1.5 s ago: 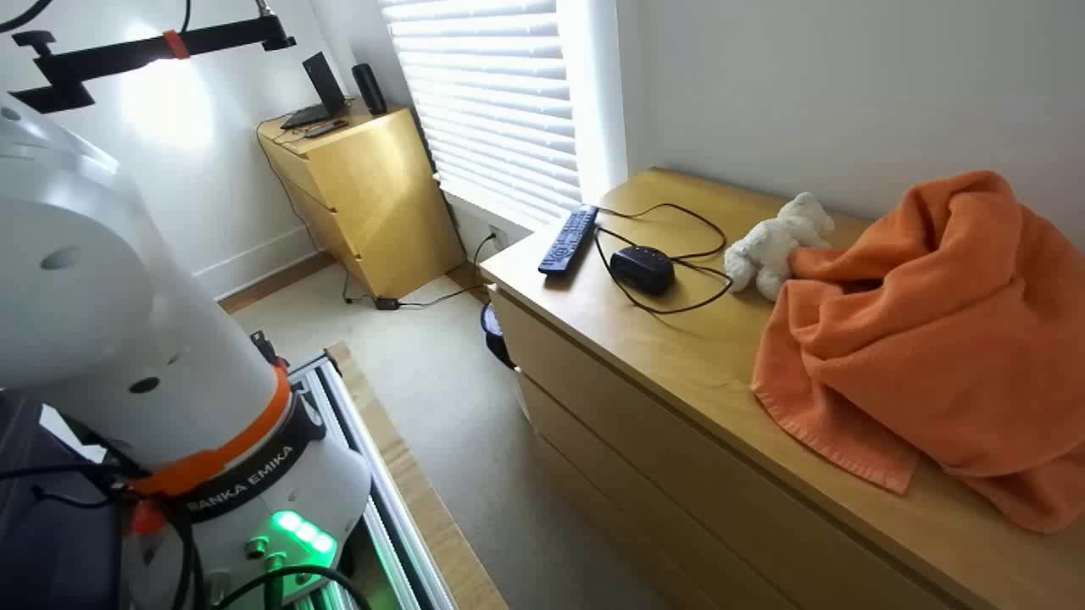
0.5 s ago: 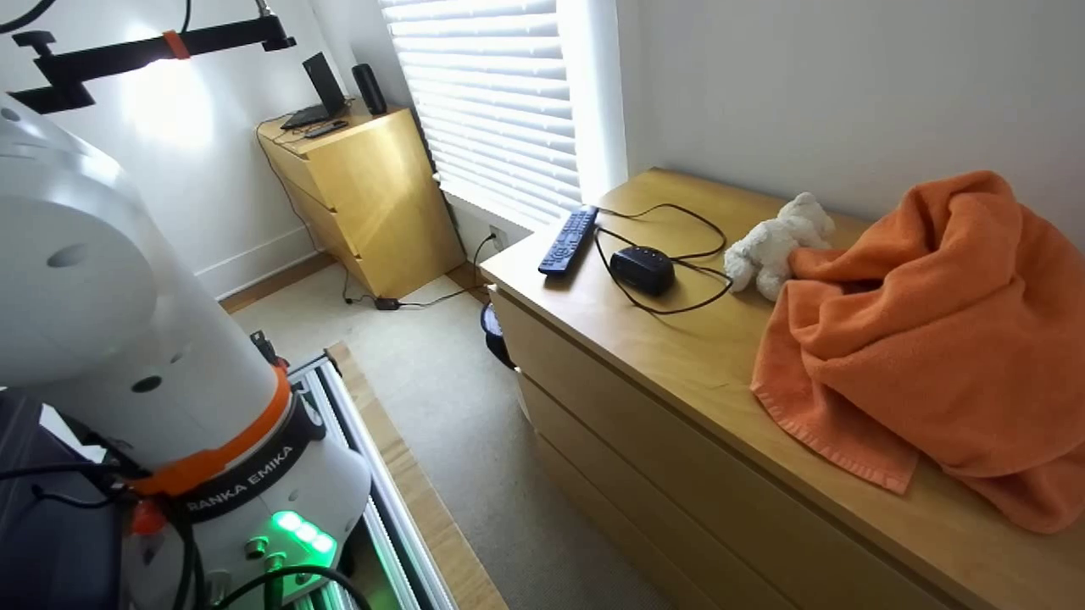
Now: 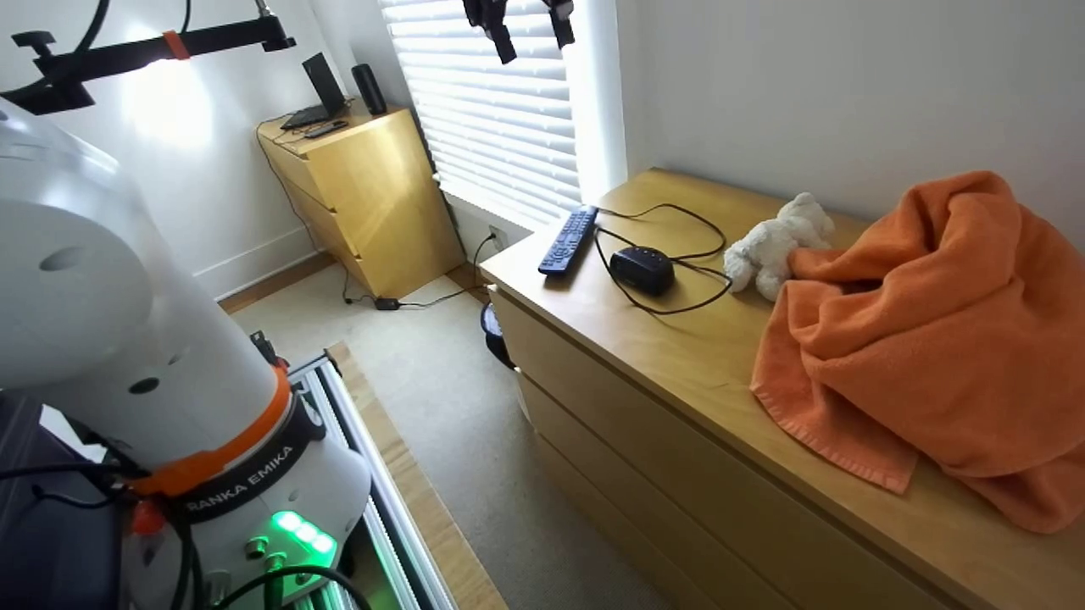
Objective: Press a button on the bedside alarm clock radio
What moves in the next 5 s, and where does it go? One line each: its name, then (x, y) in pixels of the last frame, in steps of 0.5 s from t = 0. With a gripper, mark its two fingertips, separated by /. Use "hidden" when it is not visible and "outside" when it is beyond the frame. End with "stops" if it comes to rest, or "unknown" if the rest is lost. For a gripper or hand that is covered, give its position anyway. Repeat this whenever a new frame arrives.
gripper: (569, 44)/(514, 60) (603, 153)/(549, 155) (618, 171)/(563, 169) (619, 190)/(561, 185) (660, 234)/(606, 230) (637, 216)/(622, 216) (635, 222)/(634, 222) (632, 232)/(631, 232) (631, 238)/(631, 238) (635, 242)/(635, 241) (635, 247)/(634, 246)

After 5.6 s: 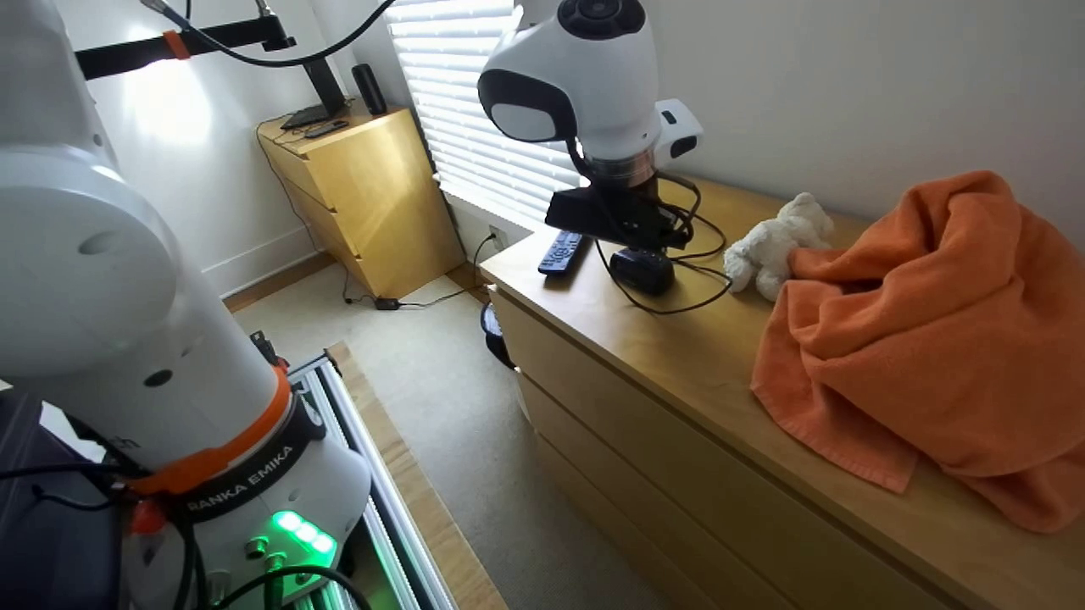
gripper: (635, 246)/(634, 246) (636, 248)/(635, 248) (640, 245)/(639, 245) (637, 247)/(637, 247) (638, 248)/(638, 247) (640, 247)/(639, 247) (644, 247)/(643, 247) (643, 248)/(642, 248) (642, 247)/(642, 247) (651, 229)/(650, 229) (667, 274)/(641, 260)

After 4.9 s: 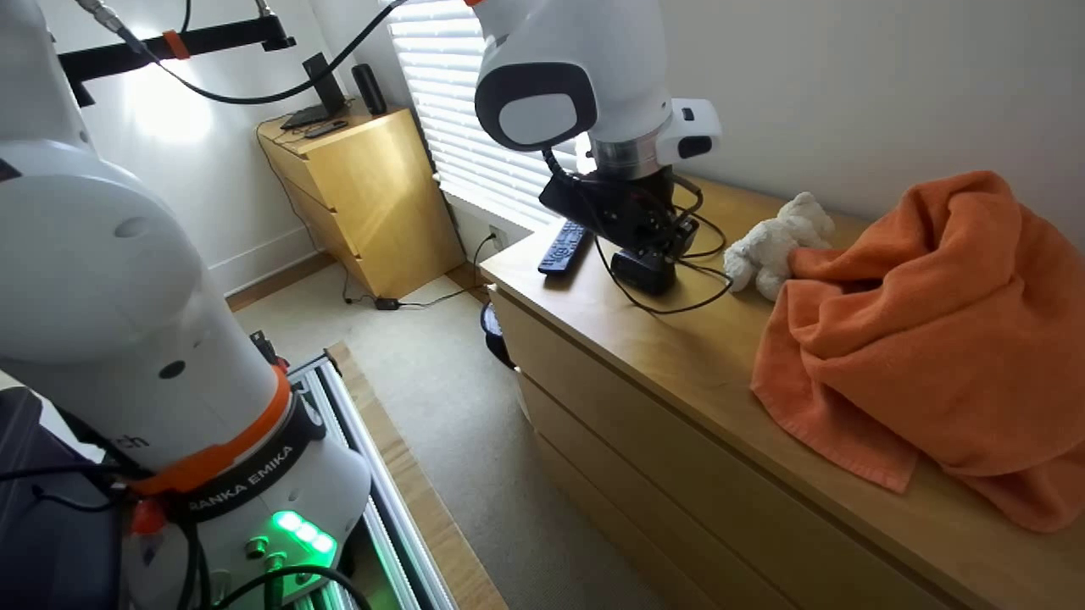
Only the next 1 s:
gripper: (665, 265)/(642, 254) (679, 253)/(635, 227) (638, 132)/(597, 112)

